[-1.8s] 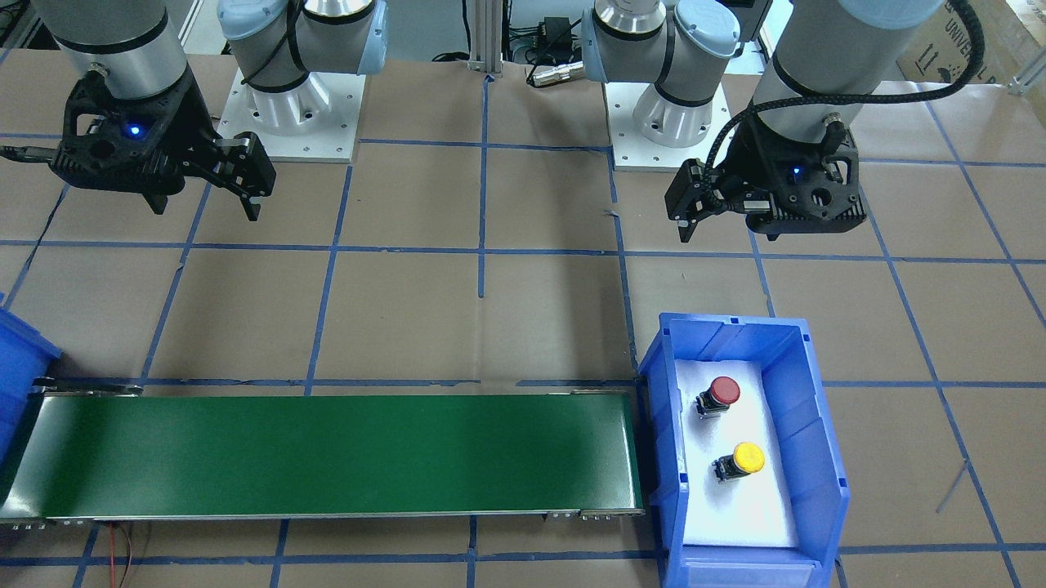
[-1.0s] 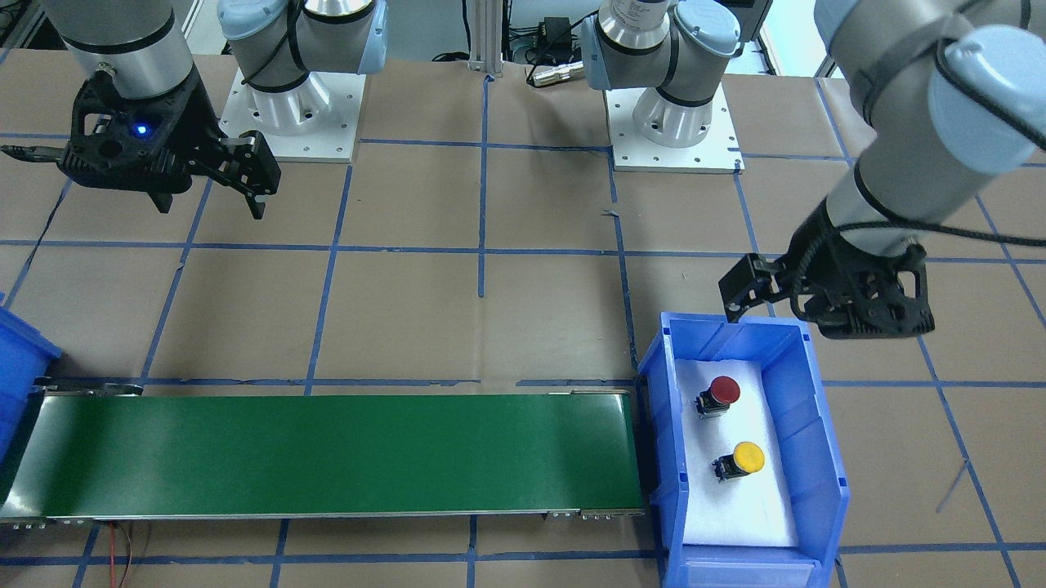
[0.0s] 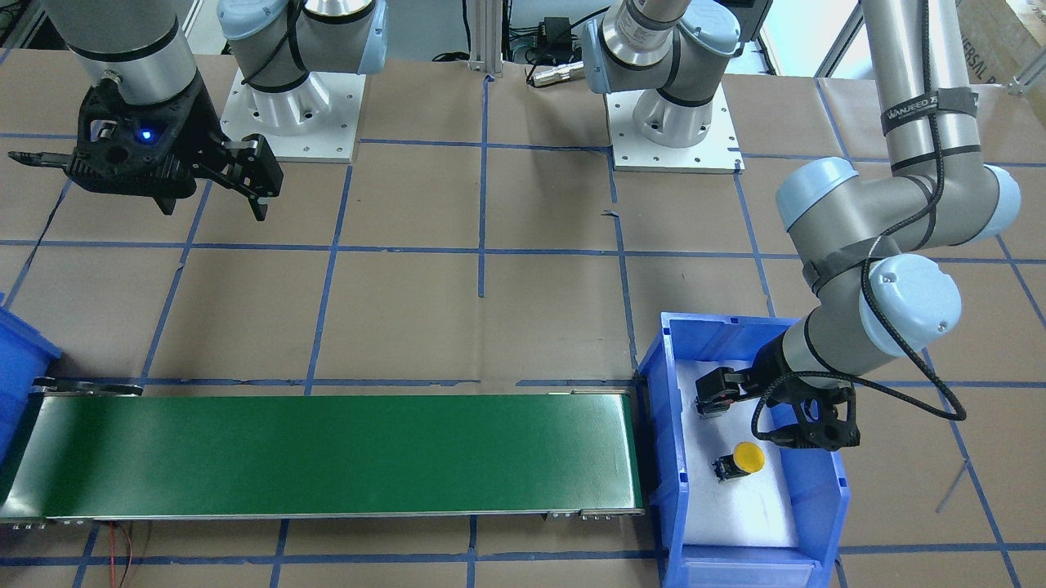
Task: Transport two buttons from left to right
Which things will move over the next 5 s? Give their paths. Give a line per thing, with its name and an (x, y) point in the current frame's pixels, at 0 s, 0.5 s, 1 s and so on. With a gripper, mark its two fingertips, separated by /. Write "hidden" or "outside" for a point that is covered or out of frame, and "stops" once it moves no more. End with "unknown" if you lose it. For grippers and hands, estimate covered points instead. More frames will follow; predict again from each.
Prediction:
red push button: (717, 395) (717, 395) (717, 395) (723, 395) (730, 395) (723, 399) (667, 416) (611, 434) (573, 443) (562, 439) (551, 435)
robot's left gripper: (762, 401)/(703, 403) (753, 402)/(698, 404) (744, 400)/(701, 403) (738, 401)/(716, 402) (756, 389)/(733, 391) (735, 405)/(708, 405) (616, 435)/(588, 433) (595, 441)/(569, 440) (599, 439)/(564, 437) (627, 442)/(555, 440) (731, 462)/(655, 465)

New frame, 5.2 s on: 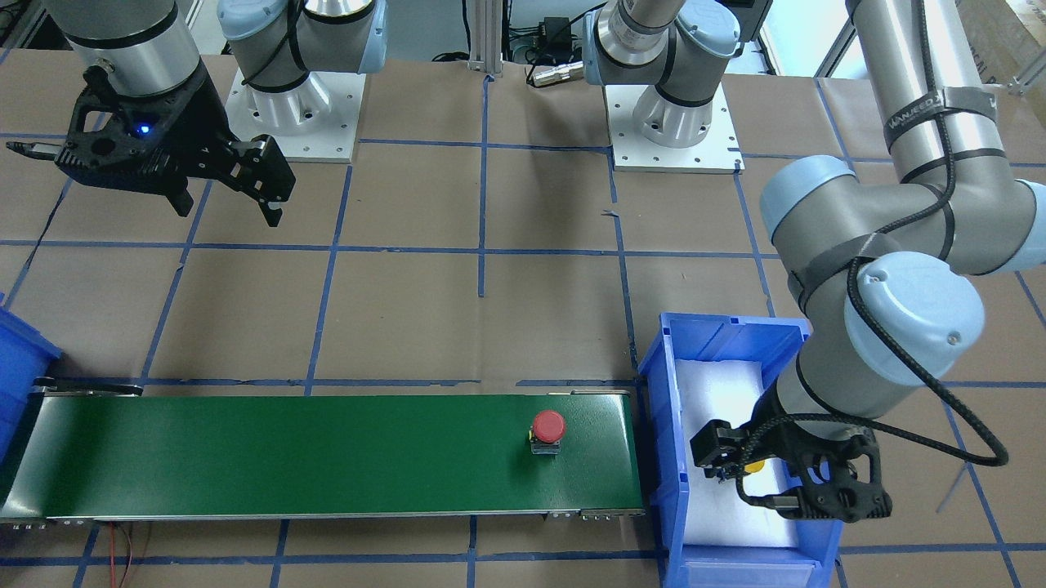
red push button: (546, 433) (536, 433) (526, 433) (515, 433) (504, 433) (493, 433) (482, 433) (471, 433) (460, 433) (448, 433) (437, 434)
yellow push button: (740, 462) (740, 462) (740, 462) (740, 462) (741, 462) (746, 461) (751, 460) (710, 444) (627, 416) (574, 419) (580, 426)
robot's left gripper: (782, 470)/(706, 471) (801, 454)/(733, 458) (776, 446)/(714, 452) (761, 452)/(718, 456) (757, 454)/(718, 458) (758, 459)/(721, 462) (760, 461)/(731, 464) (757, 431)/(727, 435) (649, 395)/(617, 398) (585, 415)/(554, 416) (592, 425)/(561, 425)

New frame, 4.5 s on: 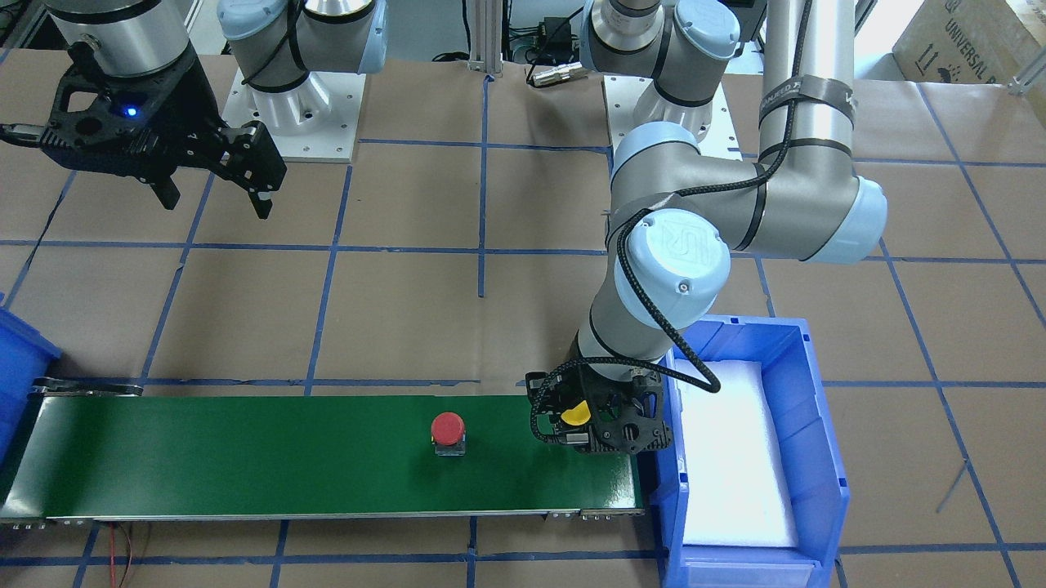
red push button: (448, 433) (437, 434) (426, 434) (415, 434) (403, 434) (391, 434) (380, 434) (368, 434) (357, 435) (345, 436) (333, 436)
yellow push button: (574, 420) (580, 426) (586, 433) (576, 432) (566, 430) (555, 430) (544, 430) (533, 430) (522, 430) (511, 430) (500, 430)
robot's left gripper: (585, 415)/(554, 417) (592, 425)/(561, 425) (600, 429)/(569, 428) (620, 427)/(557, 424) (646, 394)/(571, 390) (739, 272)/(660, 272) (772, 183)/(690, 186) (766, 203)/(687, 206) (766, 226)/(688, 230) stops

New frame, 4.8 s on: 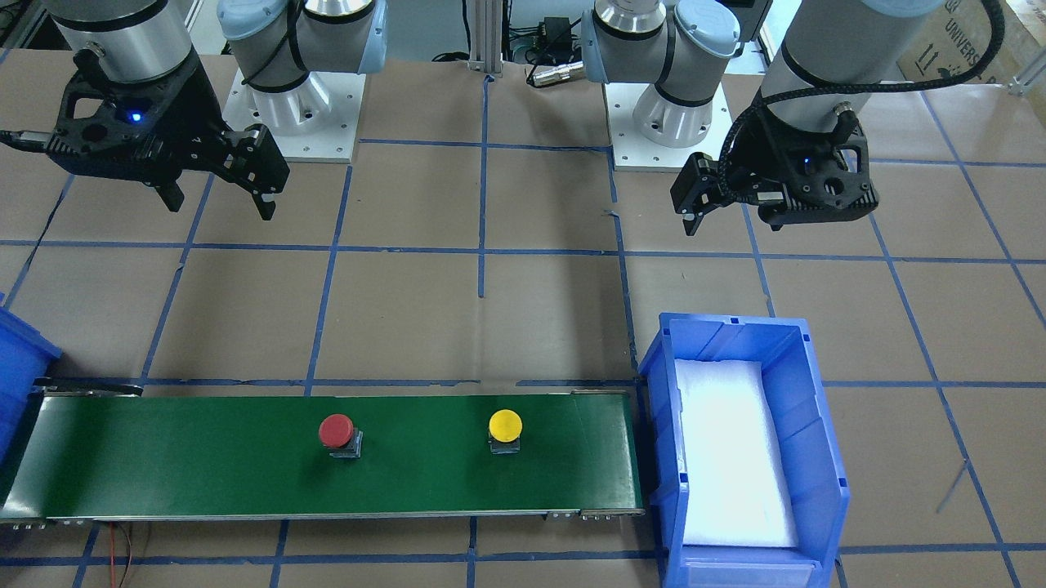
red push button: (338, 436) (327, 436) (315, 436) (303, 436) (292, 436) (280, 436) (269, 436) (257, 436) (245, 436) (234, 436) (223, 436)
yellow push button: (505, 430) (493, 430) (482, 431) (470, 431) (459, 431) (447, 431) (435, 431) (425, 431) (414, 432) (402, 433) (391, 433)
robot's right gripper: (267, 213)/(184, 206) (268, 213)/(184, 206) (268, 213)/(184, 205) (270, 213)/(187, 206) (272, 214)/(189, 207) (272, 214)/(190, 207) (272, 214)/(190, 207) (283, 206)/(202, 200) (288, 237)/(207, 234) (233, 267)/(152, 284) (110, 309)/(25, 360)

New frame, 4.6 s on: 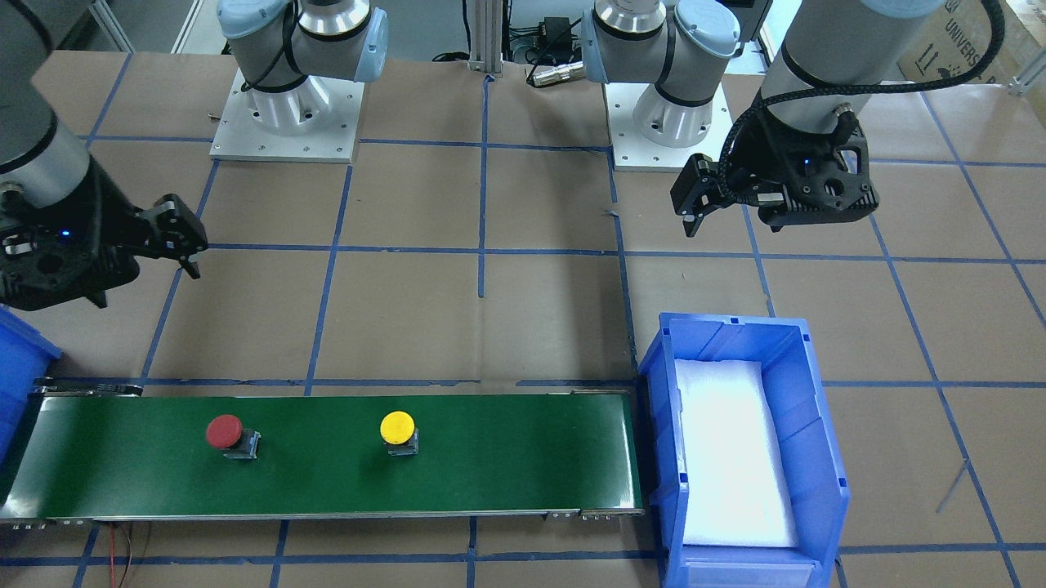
red push button: (230, 436) (219, 436) (208, 436) (197, 436) (186, 436) (174, 436) (162, 436) (152, 436) (141, 436) (131, 436) (120, 436)
yellow push button: (399, 433) (388, 433) (378, 433) (367, 433) (356, 433) (344, 433) (332, 433) (322, 433) (311, 433) (301, 433) (291, 433)
robot's right gripper: (194, 273)/(109, 300) (87, 329)/(6, 388) (70, 358)/(14, 428) (85, 355)/(51, 425) (67, 384)/(47, 456) (79, 386)/(62, 457) (89, 390)/(74, 460) (97, 393)/(79, 462) (100, 394)/(75, 463) (102, 399)/(75, 467) (108, 400)/(82, 467)

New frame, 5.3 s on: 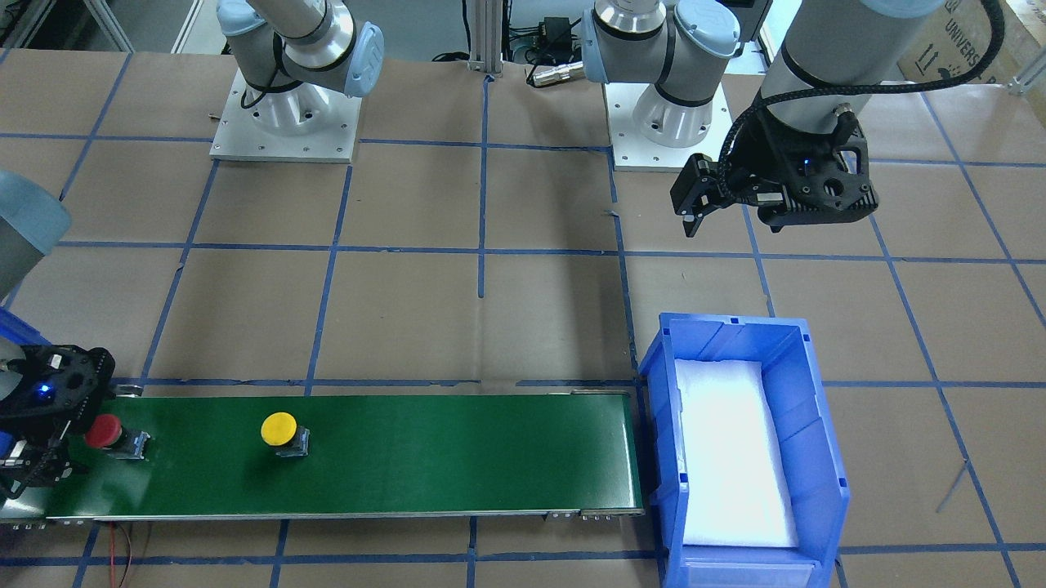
yellow push button: (284, 433) (273, 434) (261, 434) (250, 434) (238, 434) (226, 434) (215, 434) (204, 434) (193, 434) (181, 434) (170, 434)
robot's right gripper: (111, 400)/(85, 468) (114, 403)/(88, 470) (115, 405)/(90, 470) (110, 424)/(98, 456) (13, 421)/outside outside outside outside outside (35, 348)/(7, 420) (119, 375)/(93, 444)

